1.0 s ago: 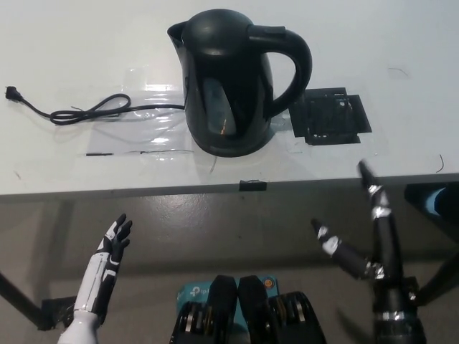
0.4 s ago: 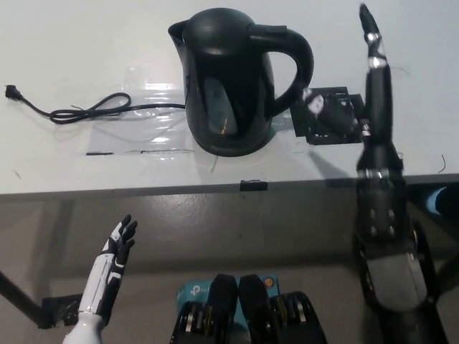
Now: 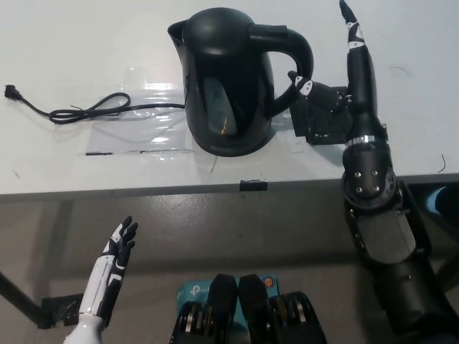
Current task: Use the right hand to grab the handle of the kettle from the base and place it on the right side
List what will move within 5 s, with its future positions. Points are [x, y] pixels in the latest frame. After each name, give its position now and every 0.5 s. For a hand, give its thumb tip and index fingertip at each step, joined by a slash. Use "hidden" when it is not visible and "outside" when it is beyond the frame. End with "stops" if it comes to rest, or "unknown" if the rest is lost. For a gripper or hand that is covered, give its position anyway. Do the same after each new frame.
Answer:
black electric kettle: [233, 81] [233, 81] [233, 81] [233, 81] [235, 79] [243, 68] [272, 53] [338, 27] [366, 39] [359, 61] [348, 73]
left hand: [133, 243]/[130, 217] [133, 243]/[130, 217] [133, 243]/[130, 217] [132, 243]/[128, 217] [133, 246]/[130, 220] [134, 247]/[131, 221] [135, 253]/[131, 227] [135, 254]/[130, 227] [135, 258]/[129, 231] [137, 260]/[129, 231] [139, 261]/[130, 231]
right hand: [290, 73]/[341, 1] [284, 80]/[331, 10] [278, 68]/[323, 0] [281, 71]/[319, 2] [290, 57]/[304, 11] [297, 45]/[310, 3] [321, 28]/[340, 0] [366, 0]/[392, 0] [404, 3]/[430, 0] [397, 25]/[421, 11] [394, 56]/[420, 38]

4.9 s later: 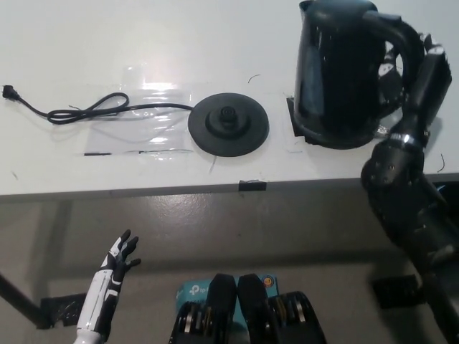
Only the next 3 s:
black electric kettle: [349, 71] [345, 82] [342, 87] [326, 87] stops
left hand: [139, 261]/[128, 231] [141, 264]/[134, 234] [141, 267]/[137, 239] [141, 267]/[135, 238] [137, 268]/[126, 237] stops
right hand: [392, 49]/[418, 34] [402, 82]/[428, 54] [378, 122]/[414, 92] [362, 127]/[412, 59] [399, 137]/[445, 76] [364, 215]/[416, 143] [307, 273]/[354, 195]

